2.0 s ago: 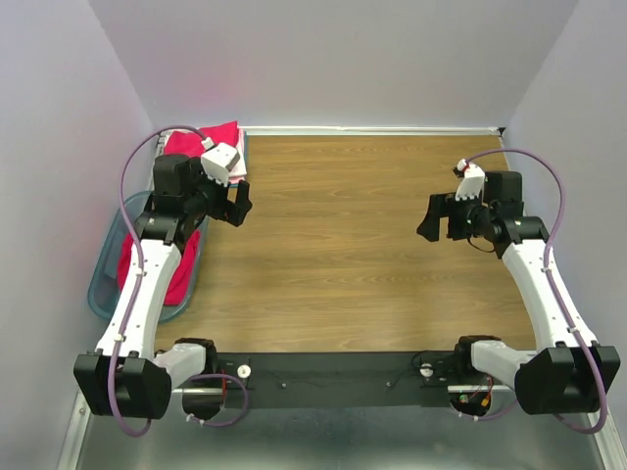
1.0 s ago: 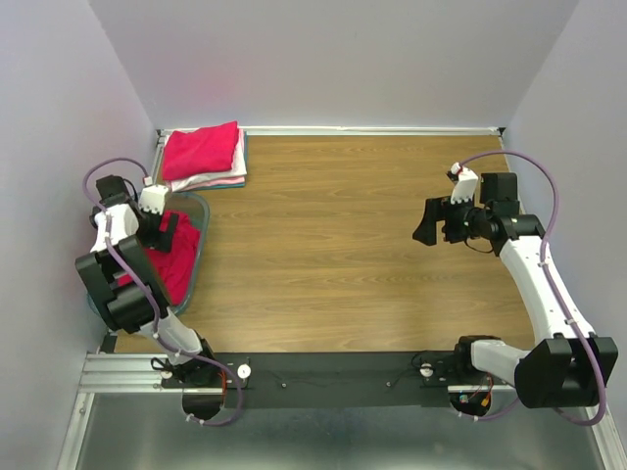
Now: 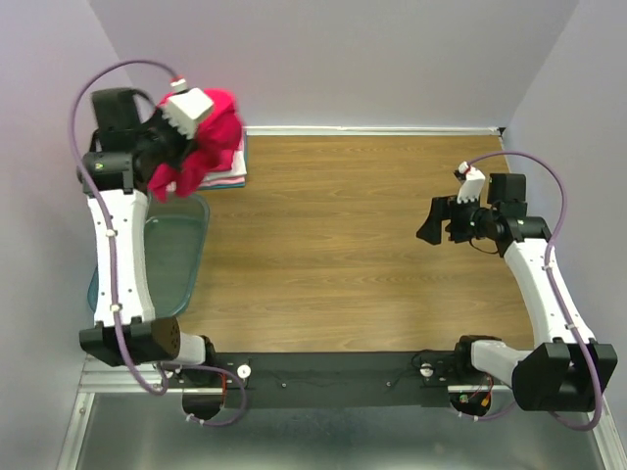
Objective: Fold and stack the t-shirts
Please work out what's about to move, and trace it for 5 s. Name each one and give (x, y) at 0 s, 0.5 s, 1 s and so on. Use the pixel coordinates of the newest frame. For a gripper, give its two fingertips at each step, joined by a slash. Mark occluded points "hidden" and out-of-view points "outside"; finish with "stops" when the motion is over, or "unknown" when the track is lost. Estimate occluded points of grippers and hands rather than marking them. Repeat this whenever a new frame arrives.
red t-shirt: (199, 142) (321, 295) (321, 298) (321, 298) (330, 280) (337, 266) (341, 254) (342, 253) (342, 253) (340, 244) (346, 240)
robot's left gripper: (194, 143)/(194, 143) (247, 173)/(267, 198) (274, 236)/(283, 265) (260, 255)/(268, 282) (260, 272)/(260, 272) (271, 203)/(271, 203) (256, 215)/(256, 215) (253, 214)/(253, 214) (251, 220)/(252, 221) (250, 221)/(251, 222) (241, 214)/(254, 227)
robot's right gripper: (419, 233)/(444, 229) (429, 228)/(455, 224) (400, 251)/(421, 243) (368, 267)/(386, 255) (373, 261)/(373, 261) (397, 201)/(411, 192) (393, 234)/(412, 220) (379, 287)/(390, 270) (372, 308)/(380, 288) (393, 287)/(402, 272) (402, 267)/(412, 249)

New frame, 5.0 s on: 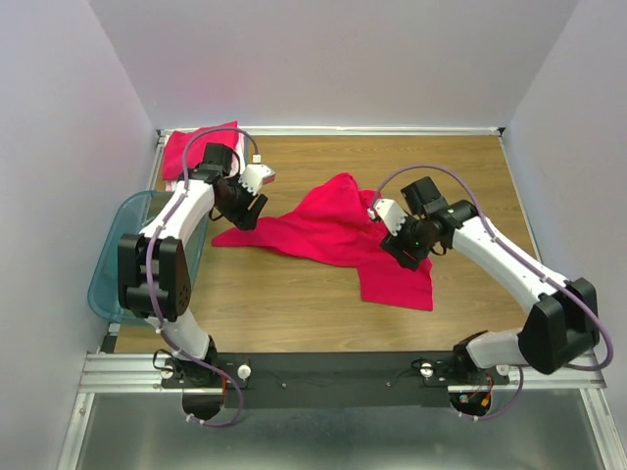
red t-shirt: (346, 240) (346, 240) (346, 240) (346, 240) (342, 236) (336, 213) (342, 160) (353, 140) (354, 140) (355, 147) (366, 147)
robot's left gripper: (241, 214)/(255, 227) (236, 232)/(249, 246) (220, 237)/(233, 251) (216, 236)/(224, 248) (217, 244)/(218, 246) (225, 187)/(225, 187) (219, 106)/(219, 106) (208, 84)/(208, 84) (192, 69)/(192, 69) (194, 72)/(194, 72) (187, 82)/(187, 82)
robot's right gripper: (402, 266)/(412, 248) (417, 308)/(423, 291) (424, 303)/(424, 303) (423, 300)/(423, 300) (422, 290)/(422, 290) (453, 187)/(453, 187) (498, 81)/(498, 81) (541, 34)/(541, 34) (570, 15)/(570, 15) (559, 58)/(559, 58) (572, 60)/(572, 60)

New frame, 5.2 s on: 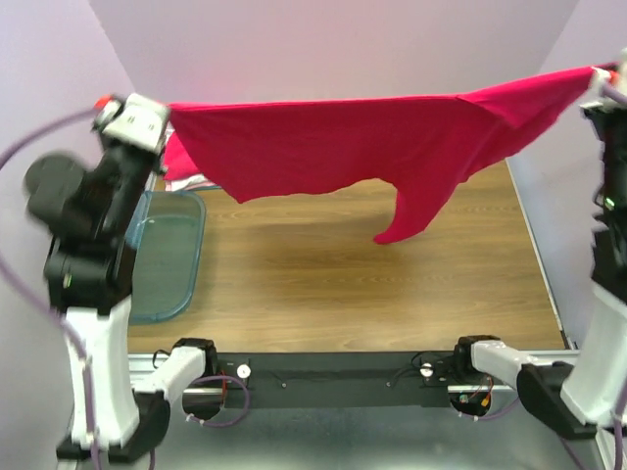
red t-shirt: (373, 144) (355, 227) (343, 328) (349, 329) (343, 296) (341, 264) (342, 261) (341, 261) (341, 264) (341, 268) (341, 274)
robot's left gripper: (157, 104)/(157, 104) (114, 132)/(114, 132) (221, 218)/(221, 218) (241, 221)/(241, 221) (243, 191)/(243, 191) (230, 177)/(230, 177) (229, 177)/(229, 177) (227, 177)/(227, 177) (219, 177)/(219, 177) (219, 181)/(219, 181) (216, 196)/(216, 196)
robot's right gripper: outside outside (494, 193)/(494, 193) (451, 209)/(451, 209) (441, 177)/(441, 177) (433, 154)/(433, 154) (425, 153)/(425, 153) (436, 153)/(436, 153) (441, 161)/(441, 161) (441, 183)/(441, 183) (443, 214)/(443, 214)

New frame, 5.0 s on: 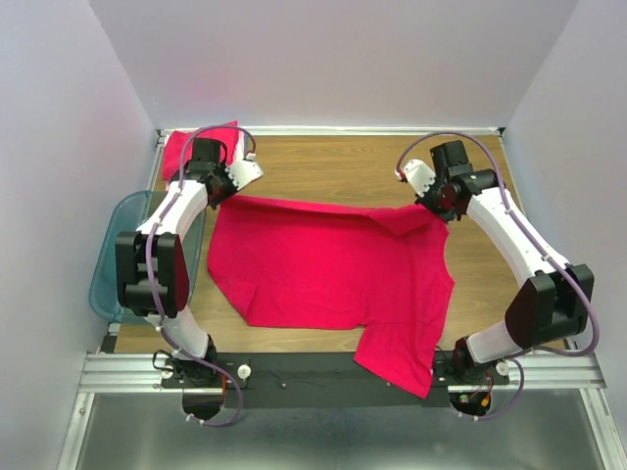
robot's left gripper: (216, 196)/(216, 196) (216, 220)/(216, 220) (217, 236)/(217, 236) (217, 233)/(217, 233) (224, 211)/(229, 220) (238, 218)/(243, 223) (272, 211)/(276, 217) (307, 205)/(310, 211) (305, 215)/(309, 221) stops
robot's right gripper: (443, 214)/(443, 214) (438, 247)/(438, 247) (434, 259)/(434, 259) (430, 261)/(431, 260) (423, 245)/(431, 236) (425, 232)/(429, 229) (431, 205)/(436, 201) (429, 234)/(434, 228) (404, 262)/(408, 256) (402, 259)/(407, 253) (405, 251)/(405, 251)

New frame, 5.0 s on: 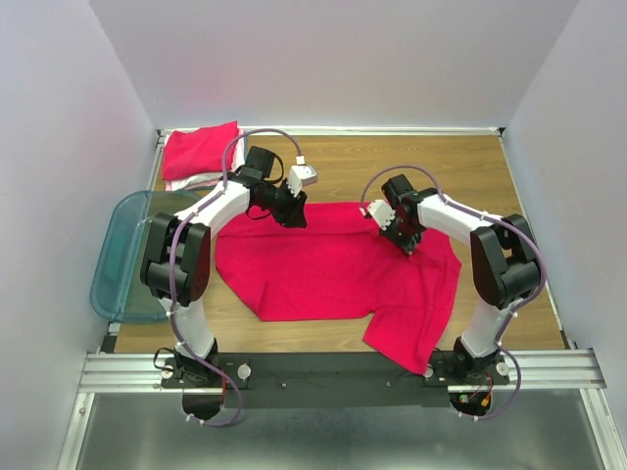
robot's left gripper: (304, 219)/(307, 225) (303, 220)/(307, 226) (309, 217)/(312, 222) (393, 218)/(392, 227) (404, 227)/(401, 234) (405, 233)/(401, 240) (405, 233)/(402, 239) (404, 237)/(404, 237) (397, 240)/(397, 240) (384, 255)/(384, 255) (376, 255)/(376, 255)
robot's right gripper: (406, 253)/(406, 253) (416, 225)/(416, 225) (420, 211)/(426, 206) (453, 220)/(460, 217) (455, 224)/(461, 223) (454, 226)/(460, 225) (456, 226)/(461, 226) (456, 227)/(462, 226) (456, 227)/(462, 226) (457, 230)/(463, 229) (450, 245)/(456, 245)

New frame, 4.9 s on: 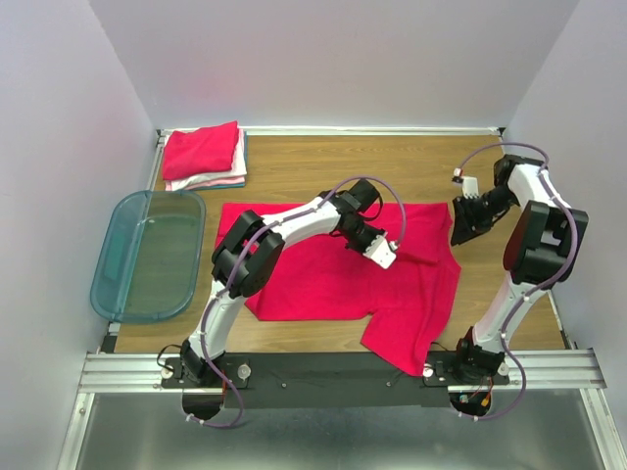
robot's left gripper: (376, 255)/(376, 255) (380, 246)/(380, 246) (384, 229)/(384, 229) (372, 223)/(372, 223) (374, 222)/(374, 222) (374, 223)/(374, 223) (374, 223)/(374, 223) (373, 224)/(373, 224) (377, 230)/(377, 230) (376, 245)/(376, 245) (374, 258)/(373, 261)
robot's right gripper: (451, 244)/(456, 243) (434, 257)/(441, 257) (431, 241)/(434, 241) (438, 217)/(442, 216) (431, 214)/(436, 213) (425, 220)/(430, 219) (423, 223)/(428, 222) (427, 220)/(427, 220) (433, 224)/(433, 224) (441, 242)/(441, 242) (441, 264)/(444, 263)

